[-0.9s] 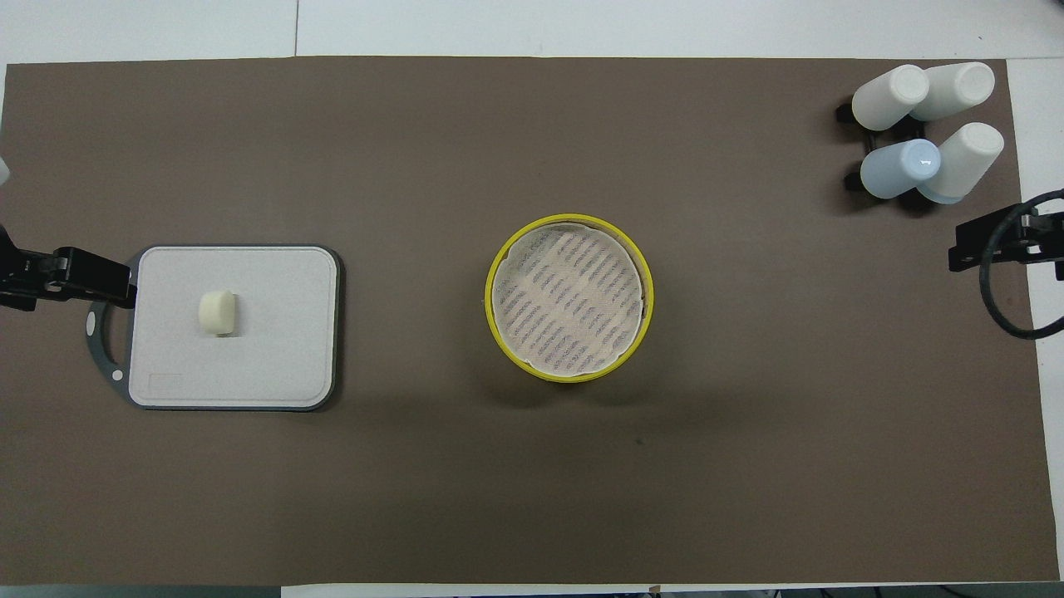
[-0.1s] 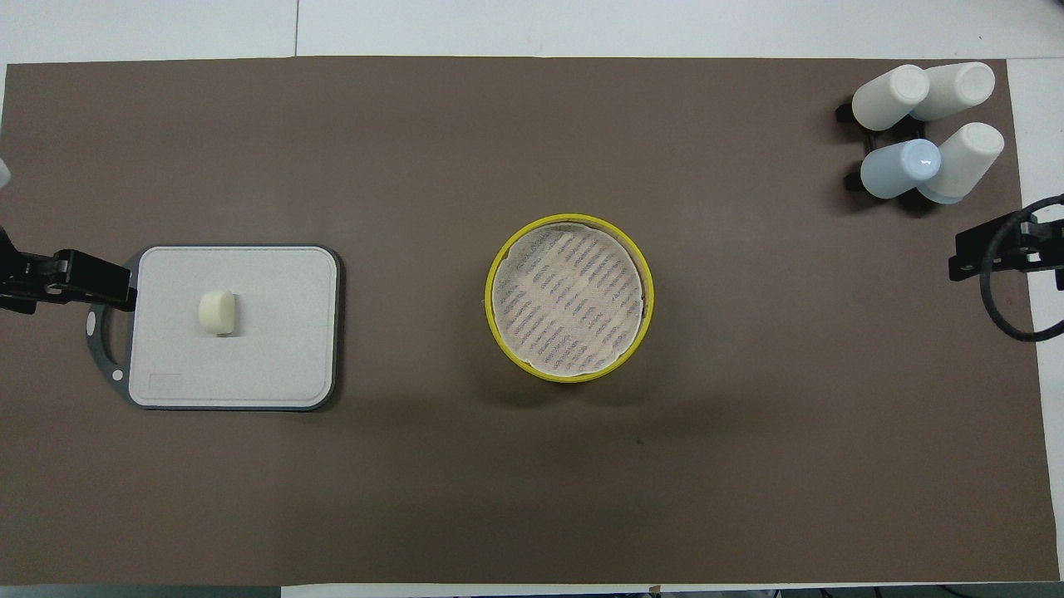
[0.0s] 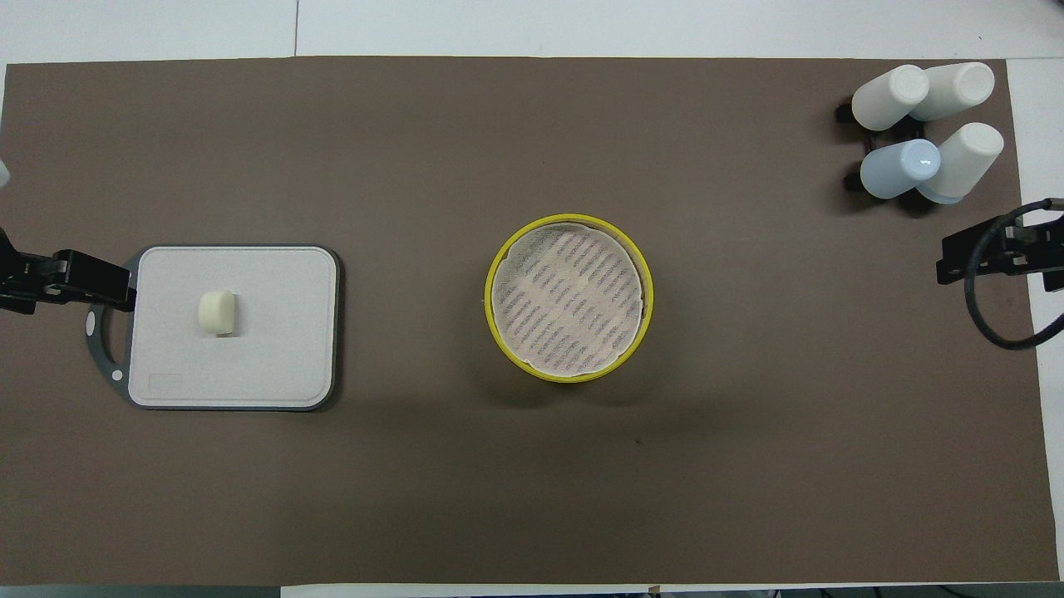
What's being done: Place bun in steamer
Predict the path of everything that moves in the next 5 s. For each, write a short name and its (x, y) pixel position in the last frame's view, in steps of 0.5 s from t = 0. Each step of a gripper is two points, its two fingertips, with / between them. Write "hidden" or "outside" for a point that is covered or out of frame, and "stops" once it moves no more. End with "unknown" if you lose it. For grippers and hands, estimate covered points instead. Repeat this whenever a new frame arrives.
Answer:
small white bun: (218, 312) (218, 312) (218, 312) (218, 312) (218, 312) (218, 312) (218, 312) (231, 295) (371, 251) hidden hidden
yellow-rimmed woven steamer lid: (569, 297) (569, 297) (569, 297) (569, 297) (568, 297) (567, 297) (607, 274) hidden (899, 275) (918, 279) (920, 278)
robot's left gripper: (121, 301)/(25, 304) (158, 310)/(71, 313) (204, 317)/(133, 317) (219, 309)/(156, 308) (224, 322)/(165, 320) (234, 319)/(181, 317) (227, 313)/(207, 312) (230, 304)/(220, 304) (427, 254)/(417, 258) (545, 291)/(535, 294) (557, 292)/(532, 299)
robot's right gripper: (1041, 279)/(941, 273) (824, 264)/(731, 258) (567, 273)/(493, 264) (513, 287)/(446, 282) (514, 298)/(459, 294) (491, 305)/(479, 305) (512, 289)/(506, 289) (691, 256)/(683, 257) (837, 287)/(829, 288) (842, 298)/(834, 300) (833, 301)/(826, 302)

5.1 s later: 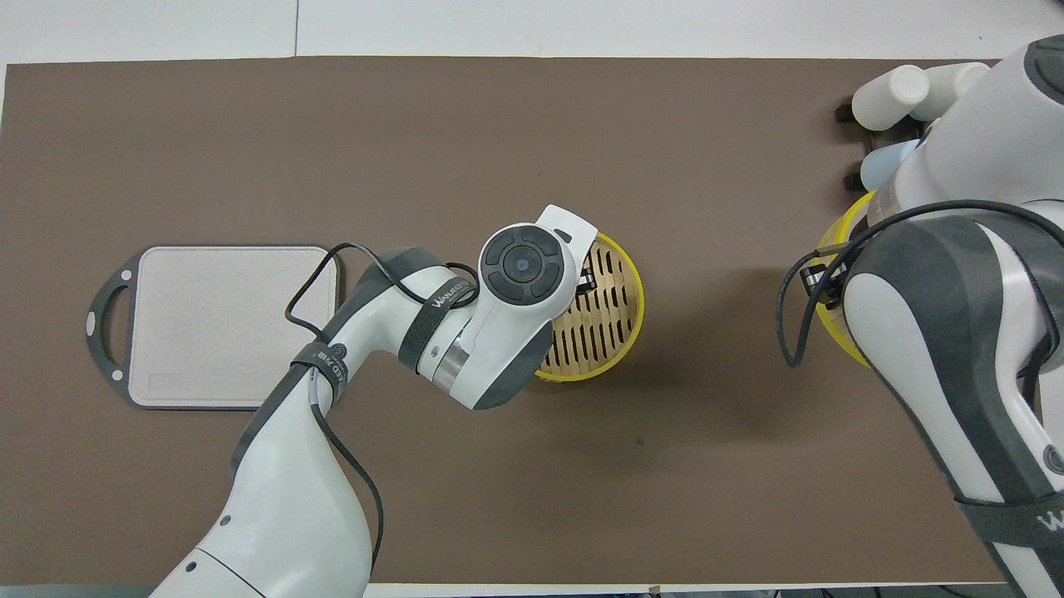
yellow-rimmed woven steamer lid: (919, 277) (895, 263) (761, 261) (613, 270) (566, 282) (567, 291) stops
robot's left gripper: (562, 291)/(527, 301) (562, 280)/(504, 298) (429, 253)/(357, 276) (192, 249)/(110, 264) (159, 274)/(71, 286) (138, 285)/(47, 294) stops
robot's right gripper: (834, 299)/(826, 301) (813, 294)/(805, 296) (692, 276)/(685, 277) (533, 282)/(527, 282) (487, 295)/(481, 296) (489, 303)/(483, 304) (494, 307)/(487, 308) (512, 303)/(476, 305) (721, 208)/(641, 200) (962, 246)/(867, 245) (984, 252)/(887, 251)

